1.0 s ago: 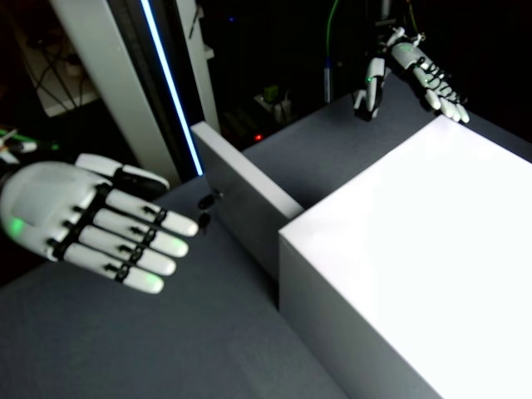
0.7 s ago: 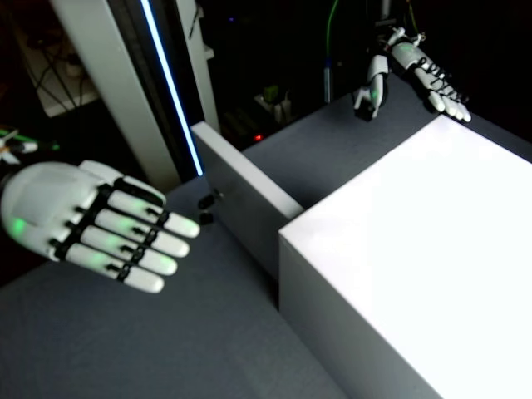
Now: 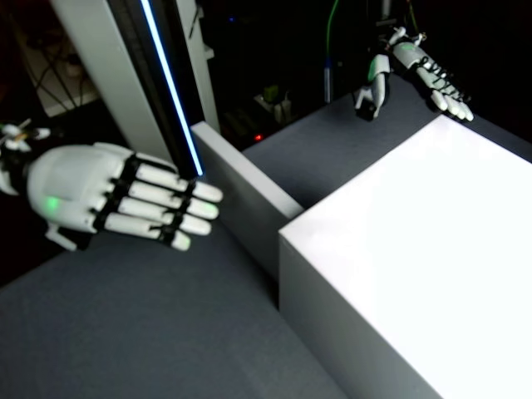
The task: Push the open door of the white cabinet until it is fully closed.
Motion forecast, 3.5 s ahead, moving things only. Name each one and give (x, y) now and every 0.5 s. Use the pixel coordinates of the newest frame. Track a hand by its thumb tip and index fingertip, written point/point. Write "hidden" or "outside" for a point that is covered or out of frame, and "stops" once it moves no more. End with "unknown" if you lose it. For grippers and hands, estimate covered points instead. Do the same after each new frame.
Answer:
white cabinet door: (247, 202) (263, 193) (292, 185) (317, 188) (342, 192) hidden hidden hidden
left robot hand: (176, 173)/(221, 196) (192, 157)/(247, 179) (221, 149)/(277, 166) (254, 148)/(304, 158) (286, 147)/(331, 150) (290, 152)/(353, 165) (288, 150)/(352, 164) (266, 122)/(326, 120)
right robot hand: (375, 114)/(445, 109) (376, 113)/(446, 106) (380, 108)/(452, 102) (383, 102)/(456, 97) (386, 95)/(460, 92) (386, 96)/(458, 94) stops

